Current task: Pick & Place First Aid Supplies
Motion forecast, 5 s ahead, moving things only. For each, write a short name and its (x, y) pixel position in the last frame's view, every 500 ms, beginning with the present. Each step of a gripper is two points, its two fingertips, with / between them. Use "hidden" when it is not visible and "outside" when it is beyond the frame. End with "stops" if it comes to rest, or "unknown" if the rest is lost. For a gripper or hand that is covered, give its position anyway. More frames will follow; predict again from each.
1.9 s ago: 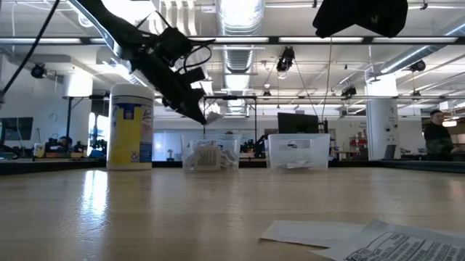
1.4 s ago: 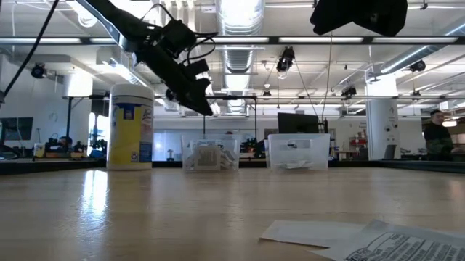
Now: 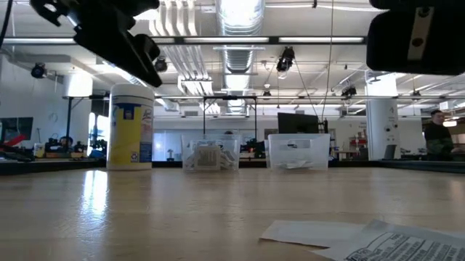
printed antiseptic wipe packet: (398, 249) (398, 249) (402, 235) (343, 207) (266, 189) (249, 186) (242, 185) (236, 184) (234, 183) (233, 183) (226, 171)
white wrapped bandage strip: (356, 236) (356, 236) (353, 235) (312, 213) (264, 194) (252, 191) (246, 191) (242, 191) (241, 191) (239, 191) (232, 191)
robot's left gripper: (160, 84)/(149, 77) (146, 80)/(131, 71) (147, 80)/(132, 71) (148, 81)/(133, 72) (143, 89)/(124, 83) (172, 123)/(148, 130) (197, 158)/(172, 175) (209, 175)/(185, 195) (219, 174)/(210, 183) (211, 180)/(211, 181) (200, 187)/(200, 187)
robot's right gripper: outside outside outside (367, 221)/(372, 226) (278, 199)/(284, 202) (266, 196)/(272, 199) (259, 193)/(266, 196) (250, 189)/(256, 193) (246, 187)/(252, 190) (245, 186)/(252, 190) (239, 178)/(251, 186)

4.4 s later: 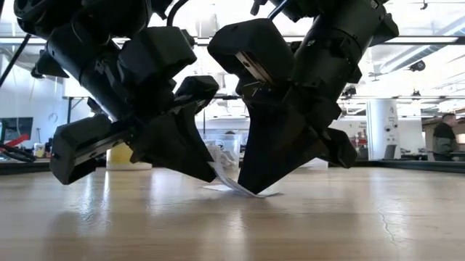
printed antiseptic wipe packet: (235, 183) (228, 182) (219, 140) (209, 98) (205, 79) (208, 89) (209, 107) (209, 125) (209, 144) stops
white wrapped bandage strip: (242, 191) (232, 191) stops
robot's left gripper: (212, 180)/(212, 180) (201, 186)/(201, 186) (200, 180)/(200, 180) (198, 108)/(198, 108) (188, 76)/(188, 76) (198, 88)/(198, 88) (202, 118)/(202, 118) (202, 126)/(202, 126) (202, 126)/(202, 126) (195, 110)/(199, 111) (178, 86)/(175, 84)
robot's right gripper: (245, 186)/(252, 190) (241, 182)/(250, 188) (242, 127)/(255, 142) (295, 112)/(301, 123) (293, 110)/(299, 119) (290, 111)/(294, 118) (289, 111)/(294, 119) (282, 110)/(288, 118) (277, 104)/(287, 118) (251, 74)/(258, 92) (253, 80)/(250, 88)

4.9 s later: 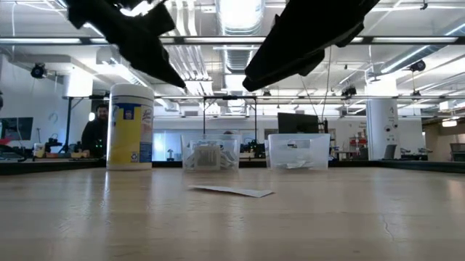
white wrapped bandage strip: (231, 191) (231, 191) (231, 191) (231, 191) (234, 191) (240, 188) (247, 169) (264, 124) (280, 79) (300, 96) (302, 122)
robot's left gripper: (185, 86)/(184, 85) (147, 68)/(133, 63) (130, 59)/(113, 52) (133, 59)/(118, 54) (134, 60)/(118, 55) (134, 60)/(118, 55) (134, 60)/(118, 55) (132, 63)/(117, 58) (126, 69)/(110, 64) (122, 46)/(114, 41) (119, 15)/(119, 15)
robot's right gripper: (253, 76)/(250, 86) (255, 124)/(251, 125) (257, 173)/(253, 168) (244, 176)/(244, 172) (257, 216)/(259, 210) (268, 217)/(268, 216) (278, 187)/(278, 187) (290, 138)/(290, 138) (290, 79)/(290, 79) (301, 95)/(301, 95) (300, 116)/(300, 116)

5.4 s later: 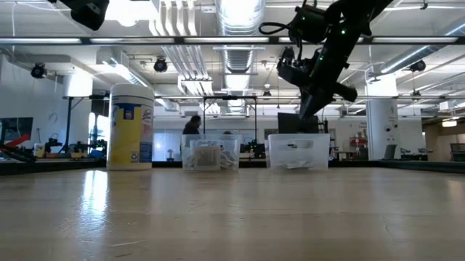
white wrapped bandage strip: (299, 144) (298, 157) stops
robot's left gripper: outside (97, 37)/(97, 37) (92, 38)/(92, 38) (79, 45)/(79, 45) (84, 48)/(84, 48) stops
robot's right gripper: (301, 120)/(303, 120) (290, 97)/(296, 99) (288, 33)/(291, 38) (306, 15)/(305, 20) (352, 26)/(350, 30) (388, 26)/(379, 33) (370, 61)/(366, 64) stops

